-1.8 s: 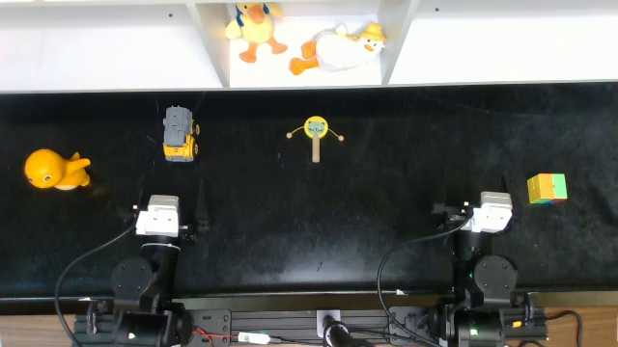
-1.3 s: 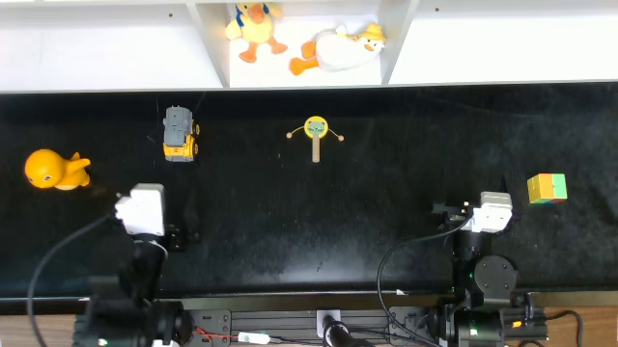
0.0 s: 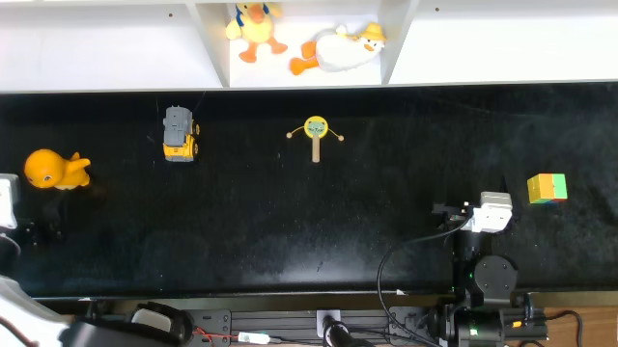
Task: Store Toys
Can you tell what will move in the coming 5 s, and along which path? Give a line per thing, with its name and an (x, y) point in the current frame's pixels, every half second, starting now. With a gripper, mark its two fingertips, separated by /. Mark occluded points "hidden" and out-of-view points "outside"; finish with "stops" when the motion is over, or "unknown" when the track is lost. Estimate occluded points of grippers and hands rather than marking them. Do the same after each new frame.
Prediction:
orange dinosaur toy: (56, 171) (56, 171) (48, 160) (49, 165) (54, 172) (55, 170) (55, 170) (54, 161) (46, 128) (32, 97) (46, 75)
robot's left gripper: (8, 188)/(65, 191) (21, 182)/(69, 186) (19, 161)/(65, 165) (33, 165)/(77, 168) (22, 177)/(69, 175) (13, 169)/(62, 169) (30, 166)/(59, 166) (51, 167)/(55, 167) (27, 116)/(32, 115) (14, 88)/(19, 86) (29, 66)/(33, 64)

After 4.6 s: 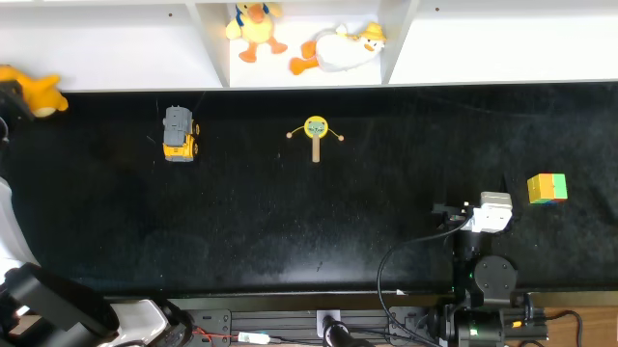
orange dinosaur toy: (29, 92) (50, 71) (47, 67) (45, 63) (48, 57) (54, 52) stops
robot's left gripper: (11, 85)/(15, 83) (36, 66)/(40, 65) (38, 60)/(42, 59) (29, 57)/(34, 56) (37, 51)/(42, 49) (41, 45)/(45, 44) (28, 47)/(56, 40) (19, 50)/(68, 38) (21, 73)/(68, 57) (53, 126)/(101, 113) (140, 147)/(185, 147)

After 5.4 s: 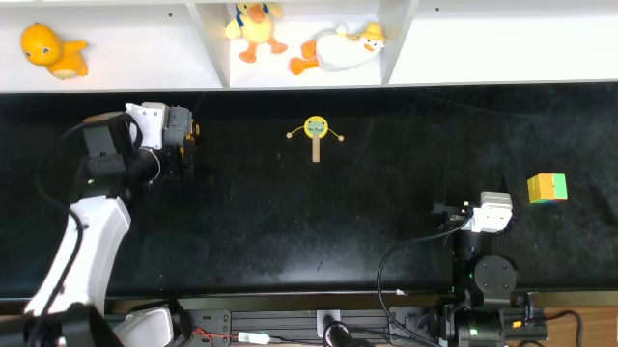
yellow and grey toy truck: (180, 134) (180, 132) (181, 133) (175, 132) (165, 108) (160, 71) (161, 58) stops
robot's left gripper: (155, 142)/(198, 145) (164, 141)/(194, 142) (168, 137)/(188, 138) (158, 143)/(180, 144) (148, 117)/(171, 119) (143, 68)/(165, 70) (135, 61)/(180, 63) (123, 109)/(174, 109) (128, 158)/(184, 162) (143, 178)/(195, 179) (143, 178)/(194, 179)

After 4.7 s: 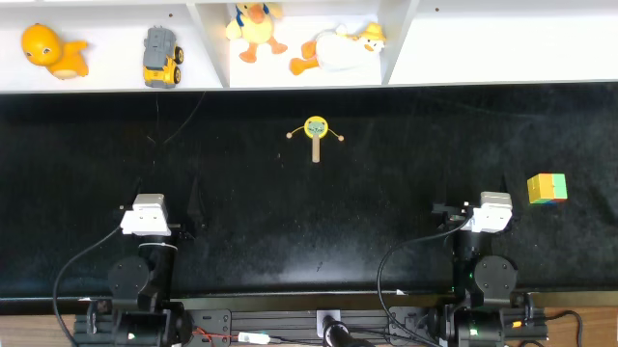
yellow rattle drum: (316, 134) (316, 134) (316, 134) (316, 134) (316, 134) (316, 134) hidden hidden hidden hidden (427, 89)
robot's right gripper: (446, 171)/(502, 175) (446, 171)/(502, 175) (437, 173)/(491, 174) (387, 194)/(432, 197) (318, 169)/(364, 168) (296, 167)/(339, 160) (299, 157)/(339, 152) (313, 152)/(322, 151) (343, 159)/(347, 159) (426, 173)/(431, 173) (434, 116)/(439, 116)

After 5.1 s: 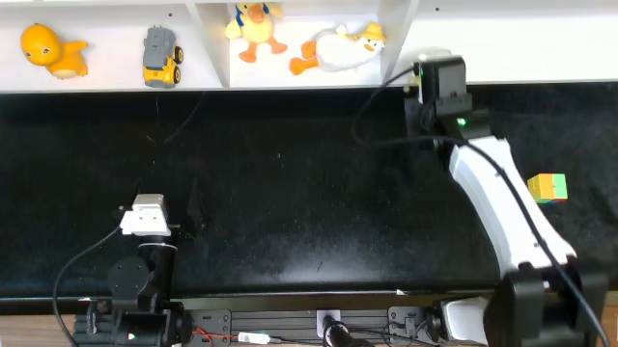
yellow rattle drum: (427, 89) (425, 58) (431, 46) (434, 42) stops
robot's right gripper: (431, 104)/(435, 103) (428, 74)/(433, 73) (439, 59)/(445, 58) (420, 65)/(448, 61) (423, 109)/(474, 102) (435, 171)/(489, 164) (433, 172)/(487, 165) (488, 174)/(544, 177) (517, 185)/(569, 184) (538, 199)/(591, 200) (530, 195)/(580, 194)

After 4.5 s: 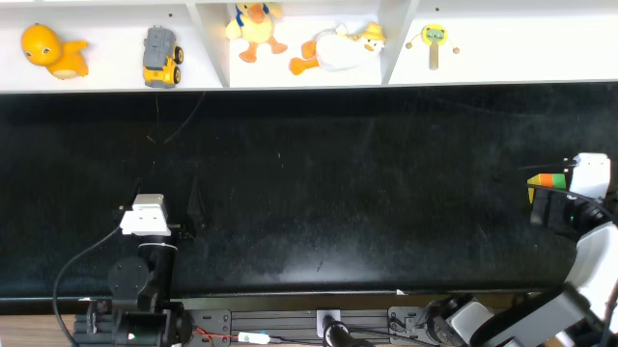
multicoloured puzzle cube: (547, 188) (547, 188) (547, 188) (546, 185) (538, 160) (553, 106) (548, 66) (529, 51) stops
robot's right gripper: (538, 199)/(591, 200) (530, 195)/(580, 194) (535, 194)/(571, 194) (540, 193)/(565, 194) (534, 161)/(559, 161) (541, 116)/(568, 117) (536, 67)/(562, 67) (522, 52)/(554, 50) (509, 73)/(559, 72) (459, 133)/(510, 133) (426, 172)/(477, 169)

